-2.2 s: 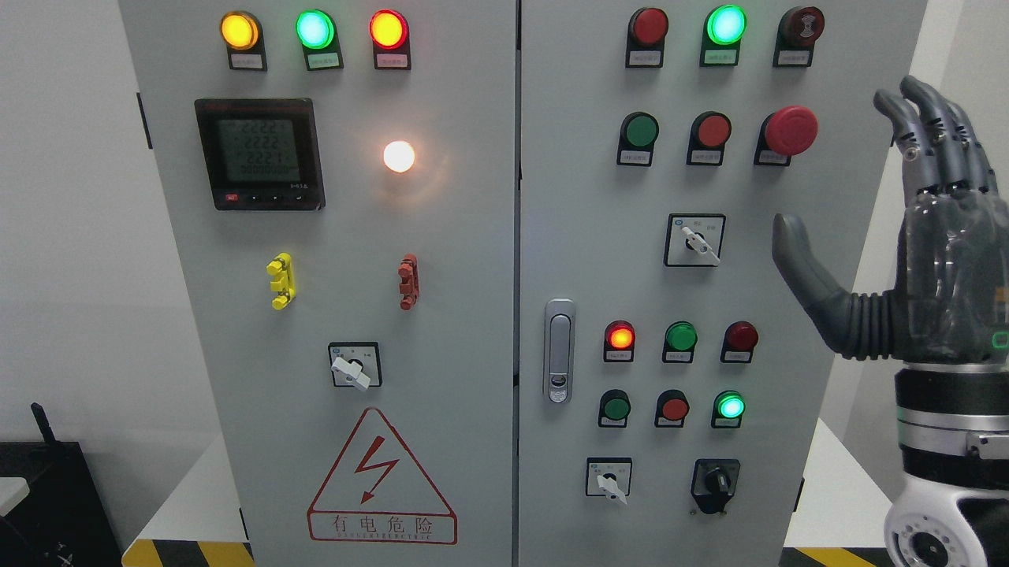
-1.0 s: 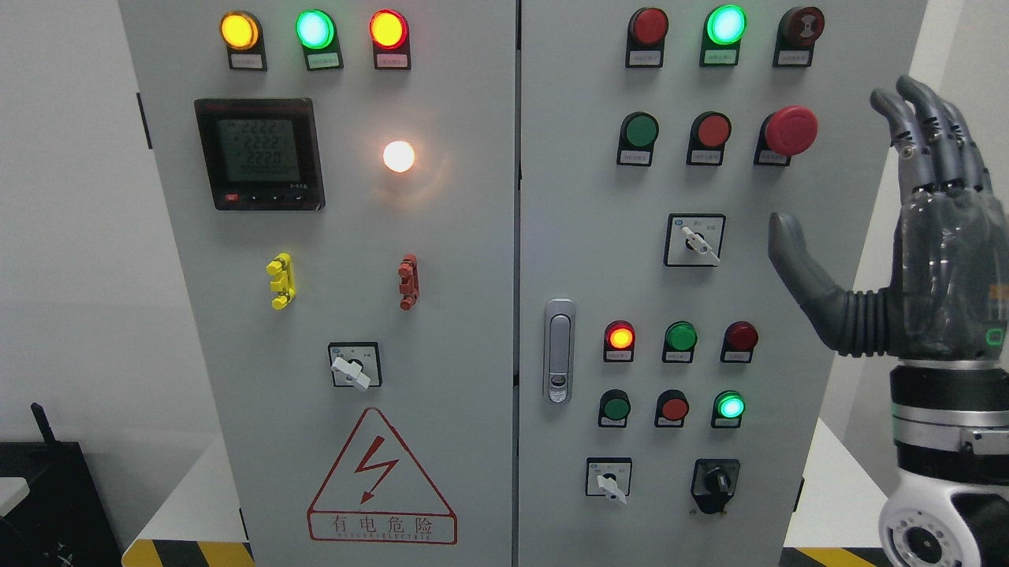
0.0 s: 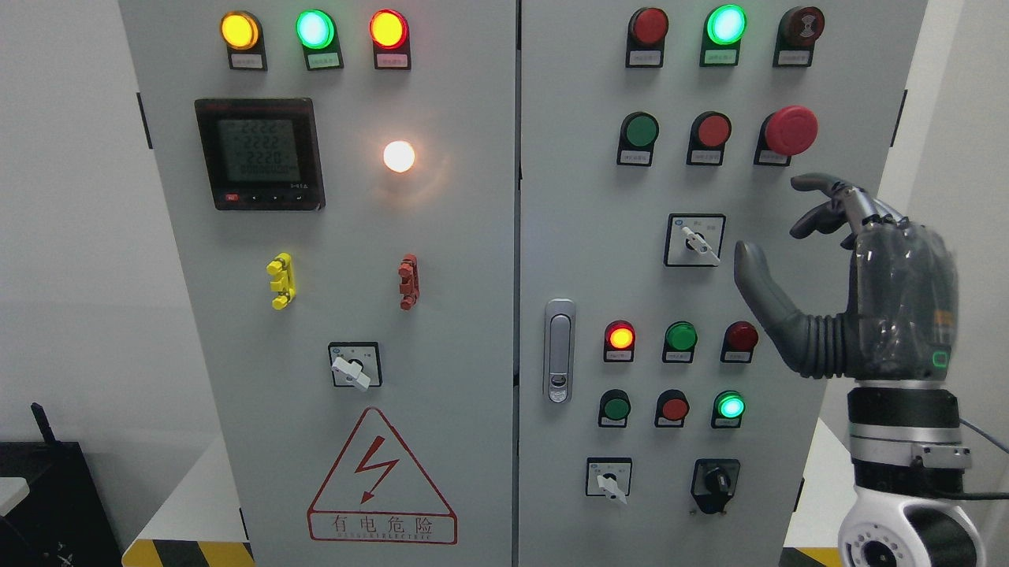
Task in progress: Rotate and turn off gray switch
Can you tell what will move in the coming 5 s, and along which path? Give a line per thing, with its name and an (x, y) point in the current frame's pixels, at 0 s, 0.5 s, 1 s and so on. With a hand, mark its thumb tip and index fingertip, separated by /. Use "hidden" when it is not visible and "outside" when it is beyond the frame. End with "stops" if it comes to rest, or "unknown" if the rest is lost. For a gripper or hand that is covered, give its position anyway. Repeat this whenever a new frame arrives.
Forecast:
gray five-fingered robot hand: (746, 247)/(795, 183) (720, 256)/(768, 225) (700, 256)/(750, 247) (694, 250)/(744, 245) (687, 248)/(738, 245) (672, 250)/(725, 244) (678, 249)/(728, 243) (681, 248)/(732, 244) (675, 248)/(724, 247) (671, 247)/(718, 249) (670, 247)/(715, 250)

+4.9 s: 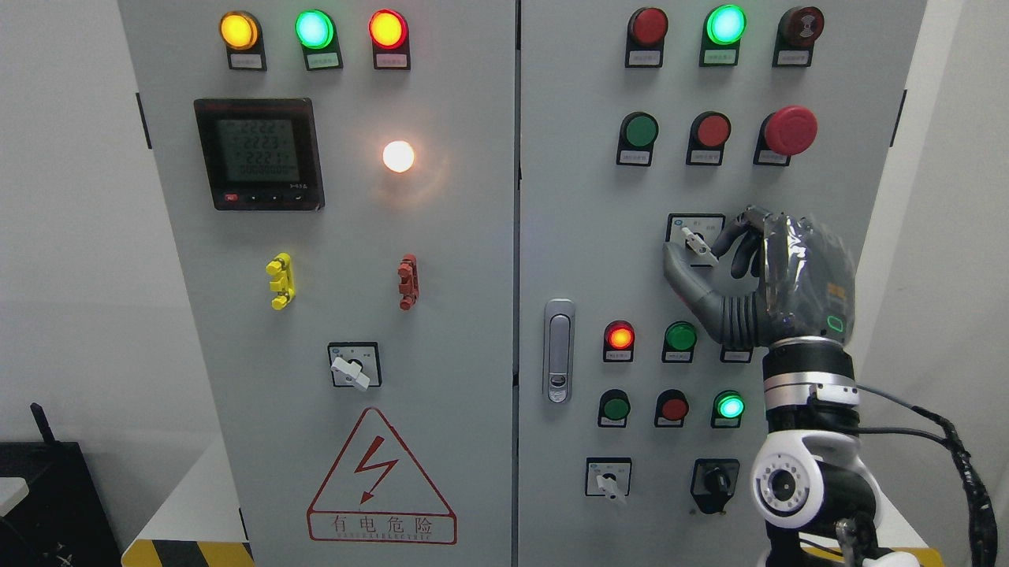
gray five-fingered robot hand: (670, 247)/(716, 250) (670, 246)/(714, 250) (671, 245)/(714, 250) (677, 242)/(714, 250) (678, 240)/(715, 250) (679, 238)/(716, 250) (679, 237)/(714, 252) (680, 236)/(713, 254) stops

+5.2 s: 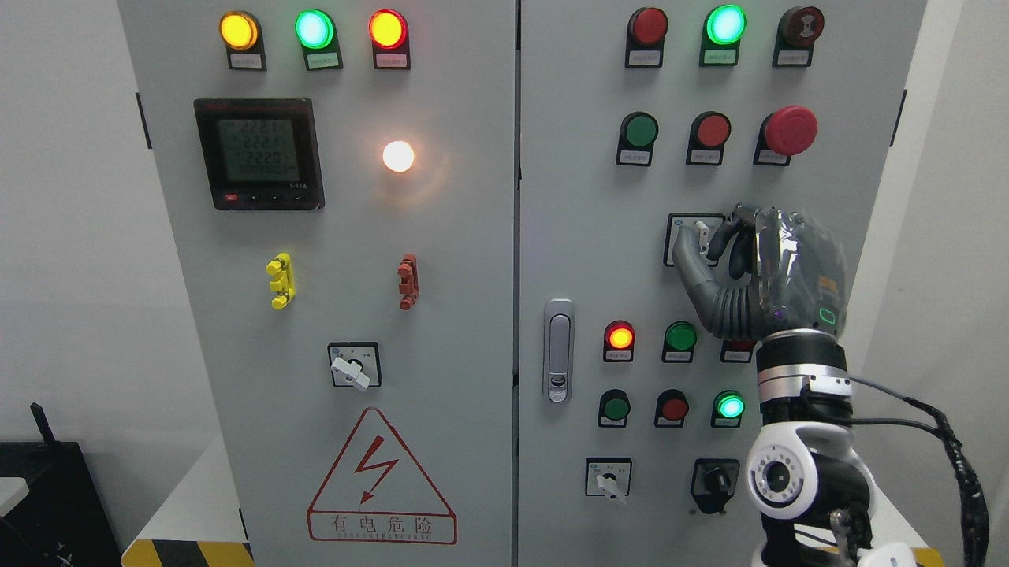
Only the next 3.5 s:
gray five-fingered robot hand: (686, 232)/(713, 255) (688, 232)/(717, 254) (689, 232)/(722, 253) (692, 235)/(726, 250) (699, 254)/(734, 246) (718, 310)/(771, 241) (730, 338)/(800, 233) (736, 345)/(820, 225)

